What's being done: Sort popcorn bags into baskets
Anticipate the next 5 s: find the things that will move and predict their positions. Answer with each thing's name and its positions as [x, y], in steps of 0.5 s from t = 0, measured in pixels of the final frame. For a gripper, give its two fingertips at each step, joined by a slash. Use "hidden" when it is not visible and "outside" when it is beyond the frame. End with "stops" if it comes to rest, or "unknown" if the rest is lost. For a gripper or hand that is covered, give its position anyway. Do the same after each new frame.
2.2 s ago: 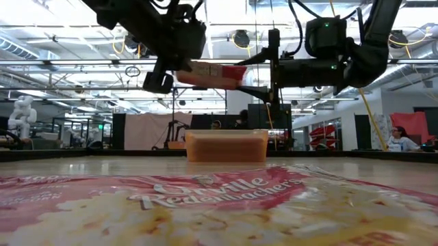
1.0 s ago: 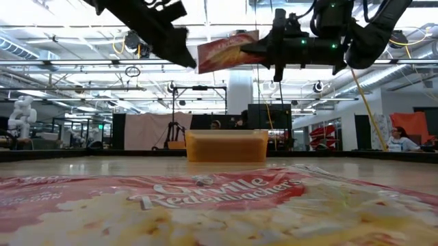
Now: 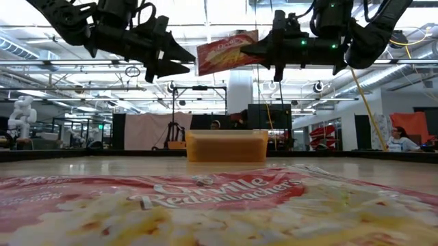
red popcorn bag: [229, 53] [227, 87] [225, 116] [224, 126] [229, 135] hidden hidden hidden hidden hidden hidden
red popcorn bag: [216, 208] [216, 208] [216, 208] [216, 208] [216, 208] [216, 208] [216, 208] [216, 208] [216, 208] [216, 208] [217, 192]
robot's left gripper: [190, 70]/[195, 60] [192, 65]/[193, 56] [189, 51]/[186, 42] [187, 52]/[183, 42] [188, 53]/[184, 43] [188, 53]/[184, 44] [191, 51]/[189, 42] [183, 66]/[180, 56] [158, 92]/[143, 61] [86, 133]/[16, 79] [85, 211]/[30, 200]
robot's right gripper: [241, 51]/[241, 52] [240, 85]/[240, 86] [231, 110]/[231, 111] [230, 118]/[234, 122] [237, 120]/[248, 126] [243, 119]/[247, 121] [247, 136]/[247, 136] [234, 101]/[234, 101] [232, 84]/[232, 84] [249, 80]/[249, 80] [248, 66]/[248, 67]

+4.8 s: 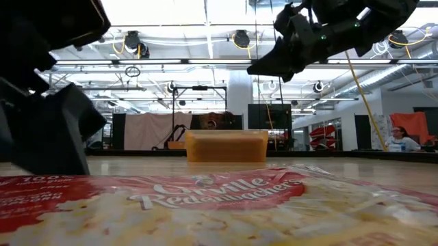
red popcorn bag: [216, 208] [218, 167] [221, 125] [223, 108] [224, 108] [225, 109] [226, 122] [225, 135] stops
robot's left gripper: [72, 177]/outside [87, 205]/[82, 205] [171, 111]/[171, 112] [185, 67]/[185, 67] [191, 58]/[191, 58] [199, 78]/[199, 78] [199, 108]/[199, 108] [200, 104]/[200, 108] [178, 92]/[179, 92] [141, 95]/[141, 95] [128, 108]/[128, 108]
robot's right gripper: [248, 72]/[248, 72] [249, 60]/[249, 61] [265, 69]/[265, 69] [294, 82]/[294, 82] [309, 105]/[309, 105] [311, 107]/[311, 107] [311, 107]/[311, 107] [311, 107]/[311, 107] [306, 85]/[306, 85] [313, 86]/[313, 86] [316, 88]/[316, 88]

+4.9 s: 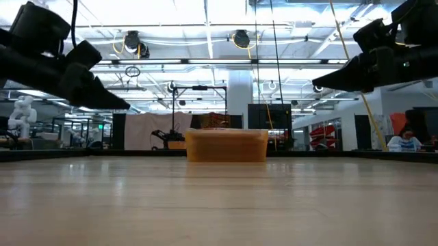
robot's left gripper: [130, 105]/[130, 105] [127, 112]/[127, 112] [127, 112]/[126, 112] [124, 88]/[124, 88] [116, 84]/[116, 84] [114, 80]/[114, 80] [109, 62]/[109, 62] [101, 59]/[100, 58] [95, 55]/[94, 54] stops
robot's right gripper: [316, 91]/[316, 91] [318, 77]/[318, 77] [325, 77]/[325, 77] [330, 70]/[330, 70] [334, 61]/[334, 61] [334, 62]/[334, 62] [334, 61]/[334, 61] [334, 61]/[334, 61] [334, 61]/[334, 61] [334, 61]/[334, 61] [342, 68]/[342, 68]

